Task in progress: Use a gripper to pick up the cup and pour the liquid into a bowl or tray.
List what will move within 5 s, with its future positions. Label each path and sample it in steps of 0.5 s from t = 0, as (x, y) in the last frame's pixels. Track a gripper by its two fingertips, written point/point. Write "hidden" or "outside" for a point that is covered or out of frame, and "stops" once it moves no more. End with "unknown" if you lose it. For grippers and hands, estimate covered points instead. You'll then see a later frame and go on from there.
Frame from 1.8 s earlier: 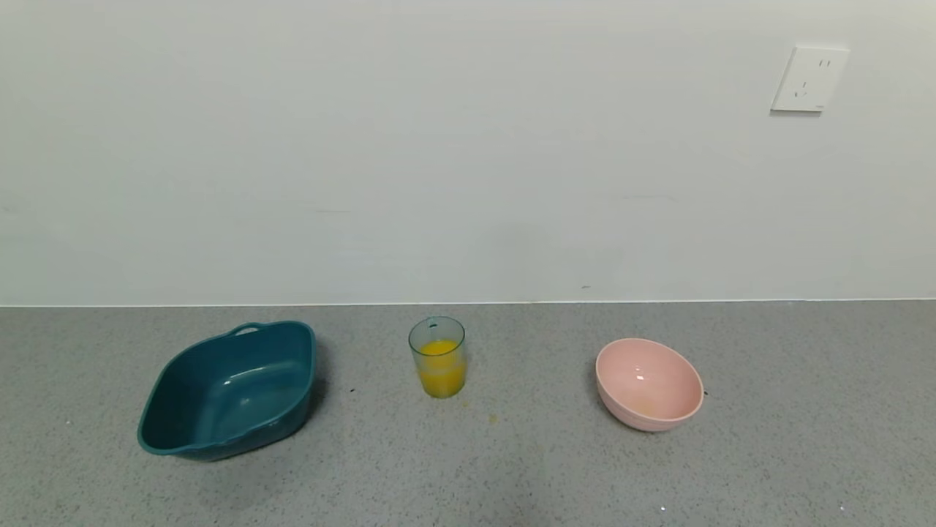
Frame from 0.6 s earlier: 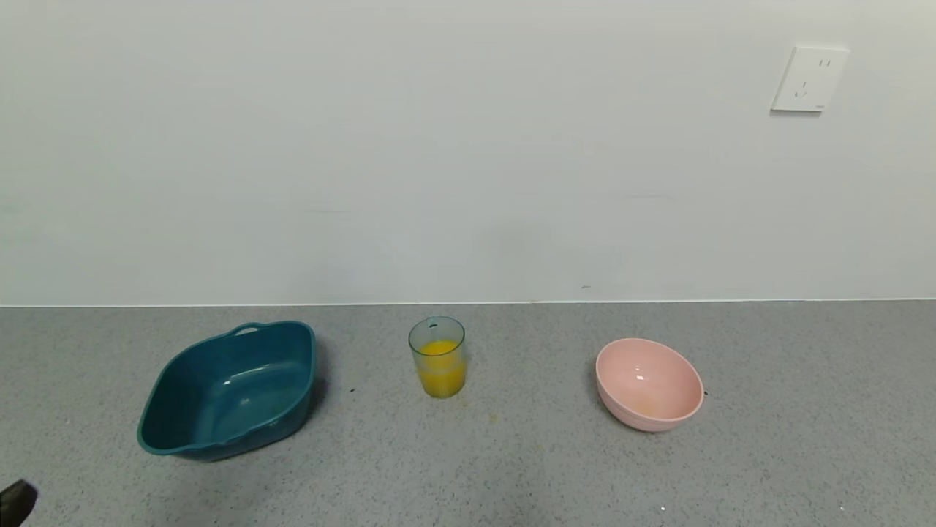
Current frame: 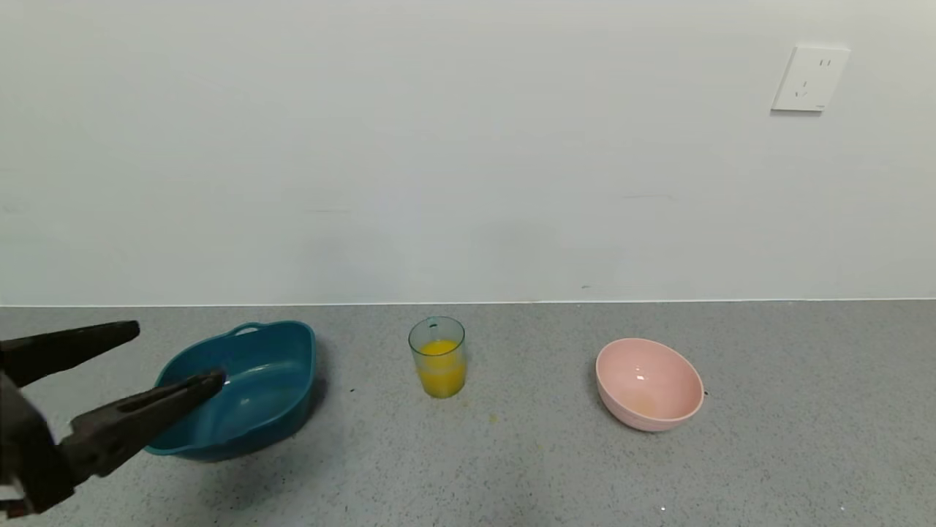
robot's left gripper: (136, 323)/(221, 362) (254, 336)/(321, 364) (324, 359)/(381, 387) (370, 371)/(422, 400) (380, 376)/(431, 403) (392, 376)/(443, 396) (397, 371)/(448, 388) (404, 368)/(454, 384) (408, 362)/(458, 378) (413, 356)/(462, 371) (416, 351)/(464, 366)

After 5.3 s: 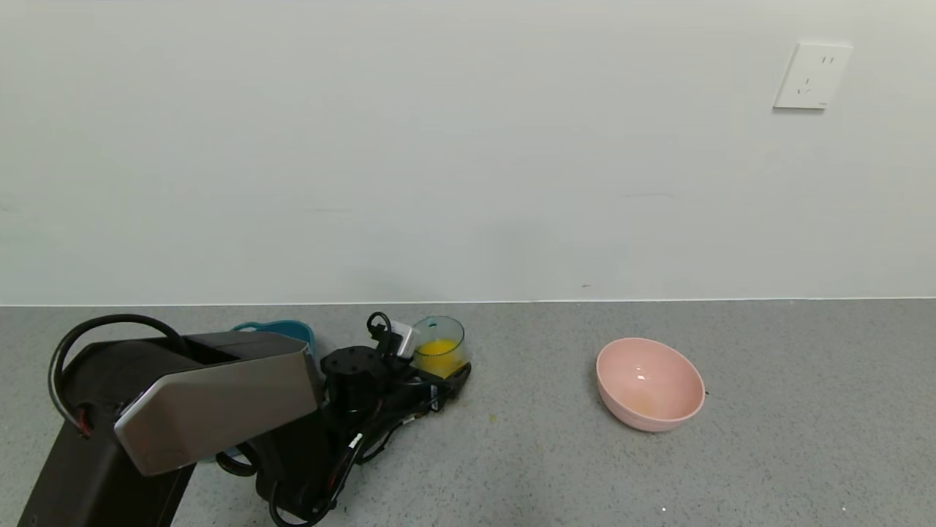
translucent blue-green cup: (439, 356) (439, 356) (435, 353) (434, 353) (431, 347) (426, 337) (404, 315) (323, 279) (246, 269) (199, 277) (164, 293)
robot's left gripper: (417, 350)/(465, 365) (418, 348)/(467, 363) (423, 350)/(462, 362) (424, 351)/(460, 362) (424, 351)/(460, 362) (419, 346)/(456, 357) (390, 316)/(432, 325) (308, 277)/(355, 282) (223, 273)/(277, 273) (178, 277)/(236, 277) (140, 296)/(202, 297)

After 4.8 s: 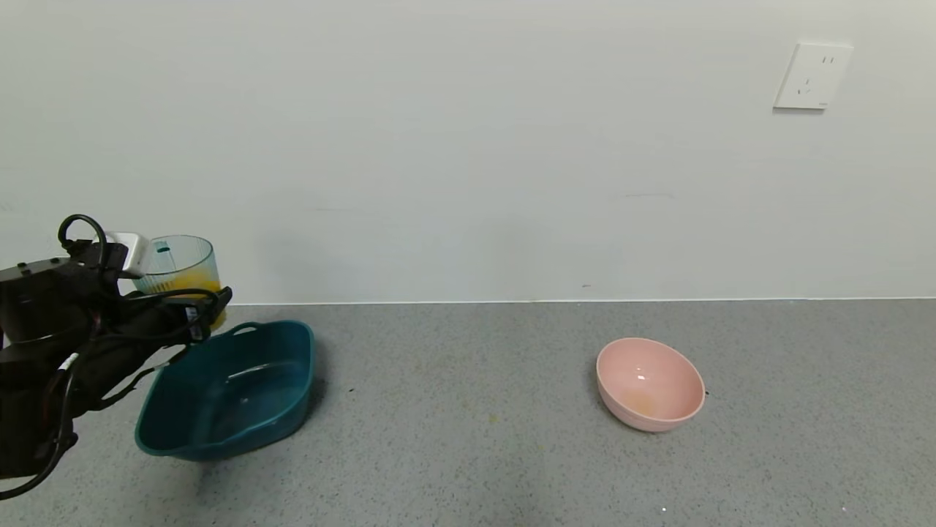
translucent blue-green cup: (181, 285) (141, 304) (132, 323) (126, 330) (118, 335) (129, 340) (144, 340) (150, 342) (153, 337) (155, 332) (158, 328)
robot's left gripper: (160, 290)/(219, 291) (116, 309)/(180, 312) (104, 327)/(170, 332) (97, 334)/(163, 343) (81, 333)/(149, 346) (96, 338)/(159, 357) (106, 336)/(166, 359) (114, 336)/(168, 364) (116, 324)/(165, 357) (122, 316)/(167, 352) (126, 311)/(165, 350)

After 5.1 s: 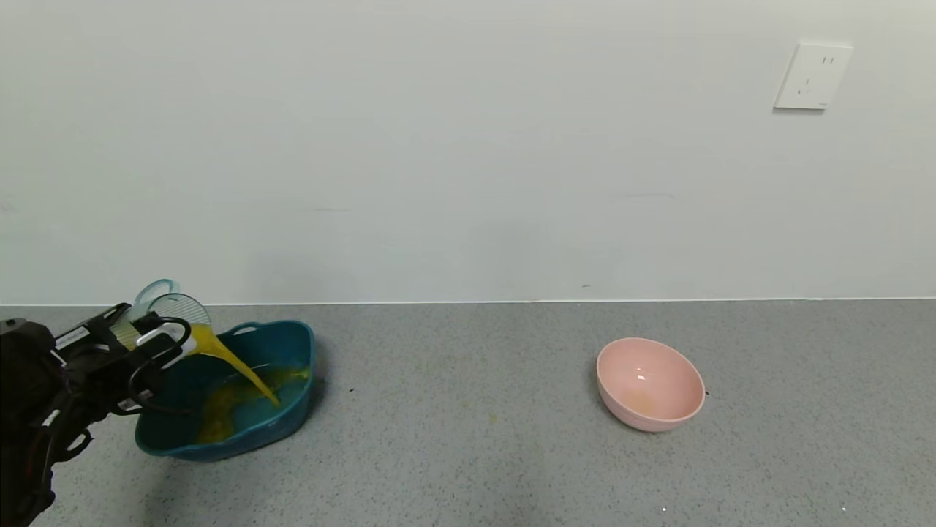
translucent blue-green cup: (158, 328) (162, 326) (166, 325) (169, 324) (158, 325) (144, 328) (142, 334) (144, 329) (146, 316) (156, 296) (174, 269)
robot's left gripper: (126, 311)/(165, 351) (131, 300)/(164, 342) (146, 299)/(175, 342) (144, 296)/(168, 341) (134, 296)/(155, 342) (122, 297)/(139, 346) (122, 306)/(138, 355) (117, 303)/(138, 352) (98, 301)/(145, 343) (121, 297)/(183, 327) (151, 265)/(211, 281)

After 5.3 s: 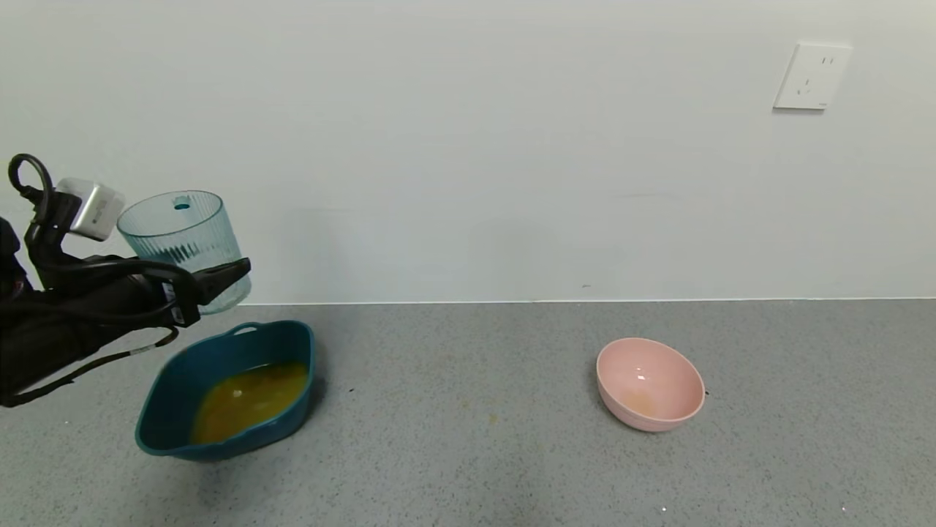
translucent blue-green cup: (186, 250) (257, 271) (322, 288) (367, 296) (407, 307) (425, 320) (431, 330) (433, 338) stops
robot's left gripper: (186, 254)/(241, 263) (260, 275)/(306, 282) (321, 290)/(362, 298) (360, 300)/(401, 307) (396, 311)/(436, 316) (408, 323)/(449, 326) (414, 330)/(454, 331) (415, 339)/(454, 340) (416, 342)/(456, 342) (409, 341)/(458, 341) (397, 327)/(453, 329)

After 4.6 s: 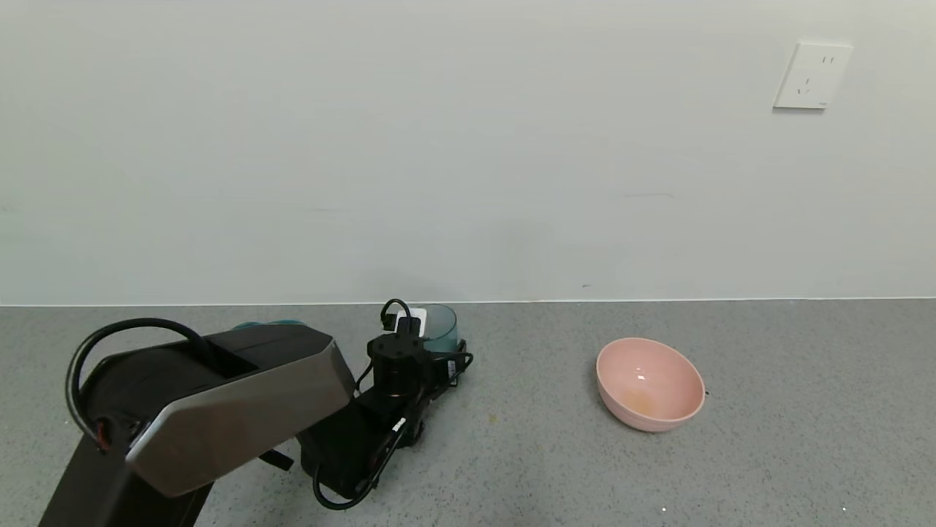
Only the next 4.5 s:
robot's left gripper: (408, 340)/(458, 341) (394, 320)/(451, 323) (353, 314)/(422, 323) (211, 370)/(303, 394) outside/(34, 487) outside outside outside outside outside

